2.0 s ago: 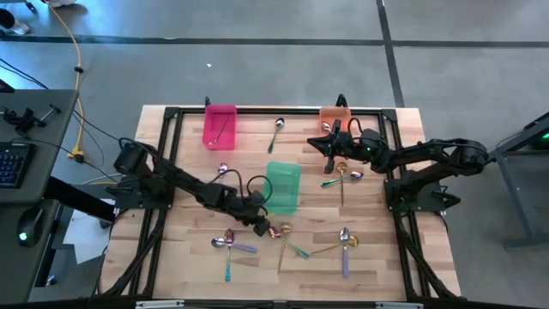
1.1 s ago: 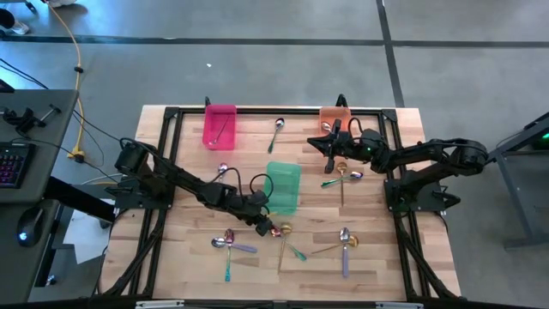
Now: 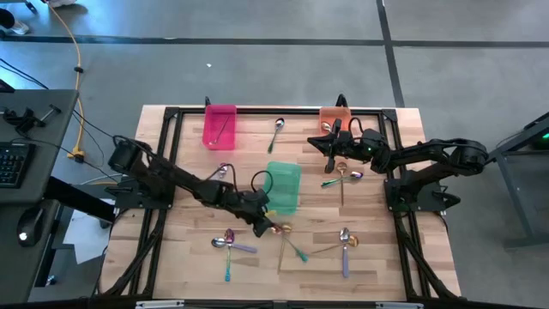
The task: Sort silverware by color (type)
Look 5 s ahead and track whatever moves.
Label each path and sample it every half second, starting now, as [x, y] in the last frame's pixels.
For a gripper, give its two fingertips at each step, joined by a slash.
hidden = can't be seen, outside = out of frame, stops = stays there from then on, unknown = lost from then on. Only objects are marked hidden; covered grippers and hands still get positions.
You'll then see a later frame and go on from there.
iridescent rainbow spoon: [290, 243] [286, 224] [282, 206] [279, 191] stops
robot's left gripper: [274, 225]/[274, 225] [263, 186]/[263, 186] [266, 164]/[266, 164] [271, 170]/[271, 170] [276, 166]/[276, 168] [279, 163]/[279, 165] [275, 155]/[275, 155] [263, 154]/[263, 154] [253, 152]/[253, 152] [253, 146]/[253, 146] [253, 146]/[253, 146]
robot's right gripper: [307, 140]/[307, 140] [305, 146]/[305, 146] [305, 144]/[305, 144] [307, 139]/[307, 139] [307, 139]/[307, 139] [307, 140]/[307, 140] [308, 144]/[308, 144] [303, 155]/[303, 155] [312, 163]/[312, 163] [328, 140]/[328, 140] [327, 143]/[327, 143]

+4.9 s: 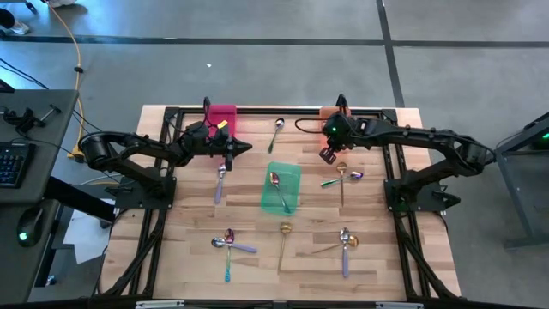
iridescent rainbow spoon: [343, 179] [343, 179] [343, 179] [343, 179] [343, 179] [341, 178] [337, 177] [333, 177] [307, 182] [280, 187] [282, 189]
robot's right gripper: [328, 142]/[328, 142] [324, 144]/[324, 144] [325, 158]/[325, 157] [331, 177]/[335, 171] [345, 184]/[348, 174] [346, 183]/[347, 175] [347, 181]/[347, 180] [334, 181]/[334, 181] [284, 181]/[284, 181] [281, 192]/[281, 192] [282, 192]/[283, 192]

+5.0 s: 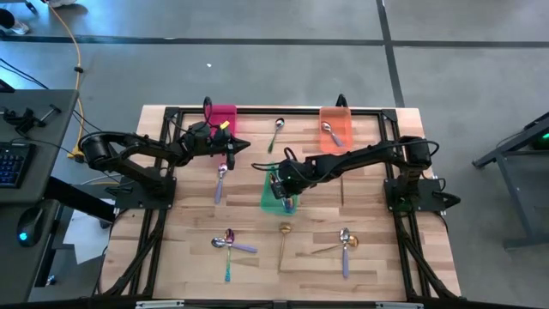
thin gold spoon: [338, 245] [338, 245] [338, 245] [338, 245] hidden hidden hidden [306, 187] [282, 162] [257, 136] [256, 136]
robot's left gripper: [251, 144]/[251, 144] [251, 144]/[251, 144] [251, 144]/[251, 144] [250, 146]/[250, 146] [250, 146]/[250, 146] [250, 147]/[250, 147] [249, 148]/[249, 148] [251, 145]/[251, 146] [253, 138]/[254, 143] [257, 138]/[258, 148] [262, 134]/[262, 144]
robot's right gripper: [282, 192]/[283, 192] [281, 184]/[283, 182] [312, 211]/[313, 208] [333, 244]/[335, 234] [337, 252]/[337, 244] [335, 247]/[335, 246] [328, 230]/[328, 230] [299, 182]/[299, 182] [270, 140]/[270, 140] [257, 136]/[257, 136] [254, 136]/[254, 136]

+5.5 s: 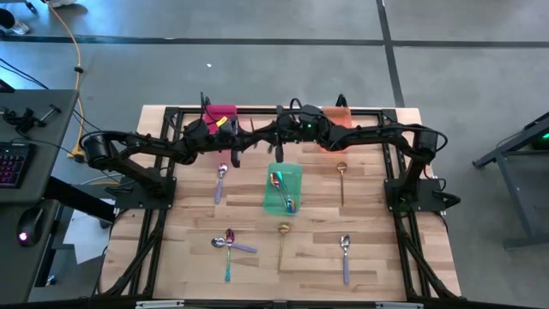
thin gold spoon: [254, 135] [242, 129] [227, 122] [220, 123] [219, 129] [221, 130] stops
robot's left gripper: [262, 136]/[262, 137] [258, 131]/[258, 132] [230, 123]/[230, 123] [219, 128]/[219, 128] [218, 132]/[219, 132] [216, 128]/[218, 129] [228, 125]/[228, 125] [241, 169]/[241, 169] [239, 208]/[239, 210] [233, 239]/[231, 246] [239, 241]/[237, 247]
robot's right gripper: [253, 134]/[253, 134] [264, 119]/[266, 115] [276, 121]/[276, 121] [282, 135]/[282, 135] [282, 138]/[282, 138] [282, 138]/[282, 138] [287, 138]/[287, 138] [293, 149]/[293, 149] [291, 162]/[291, 162] stops

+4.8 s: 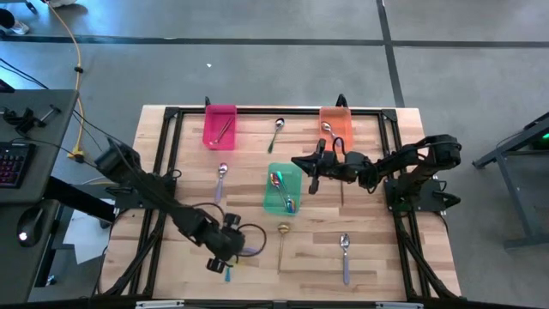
silver spoon with lavender handle: [234, 246] [238, 245] hidden hidden [264, 156] [263, 153] [260, 141] [262, 133] [299, 123] [330, 124] [337, 131]
robot's left gripper: [239, 245]/[237, 252] [240, 241]/[238, 247] [236, 241]/[235, 243] [256, 226]/[256, 228] [268, 173]/[267, 174] [264, 146]/[264, 148] [261, 137]/[261, 138] [259, 128]/[259, 135] [254, 132]/[255, 138] stops
robot's right gripper: [291, 160]/[291, 160] [291, 161]/[291, 161] [291, 161]/[291, 161] [291, 162]/[291, 162] [278, 169]/[279, 165] [267, 159]/[270, 148] [256, 147]/[257, 143] [260, 136]/[260, 136] [295, 118]/[295, 118] [332, 123]/[332, 123] [334, 122]/[334, 122]

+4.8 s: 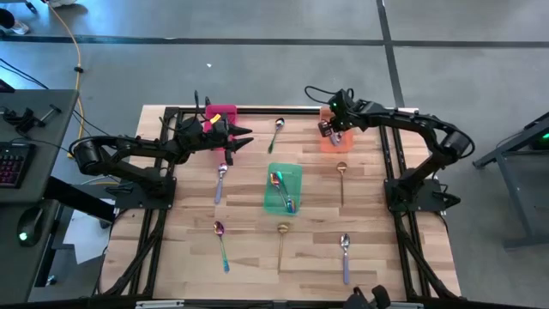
thin copper-gold spoon: [342, 181] [342, 181] [342, 181] [342, 181] [342, 181] [342, 181] [330, 175] [313, 162] [301, 150] stops
robot's left gripper: [253, 131]/[254, 138] [253, 132]/[254, 139] [253, 133]/[254, 140] [253, 134]/[254, 140] [253, 135]/[254, 141] [253, 135]/[254, 141] [253, 135]/[254, 141] [256, 143]/[257, 152] [278, 150]/[277, 161] [303, 148]/[301, 159] [304, 156]/[304, 157]
robot's right gripper: [333, 125]/[333, 125] [333, 125]/[336, 123] [332, 145]/[332, 144] [340, 173]/[343, 172] [341, 181]/[346, 180] [337, 176]/[341, 176] [329, 173]/[329, 173] [303, 152]/[303, 152] [299, 144]/[299, 144] [298, 149]/[298, 149] [299, 150]/[299, 150]

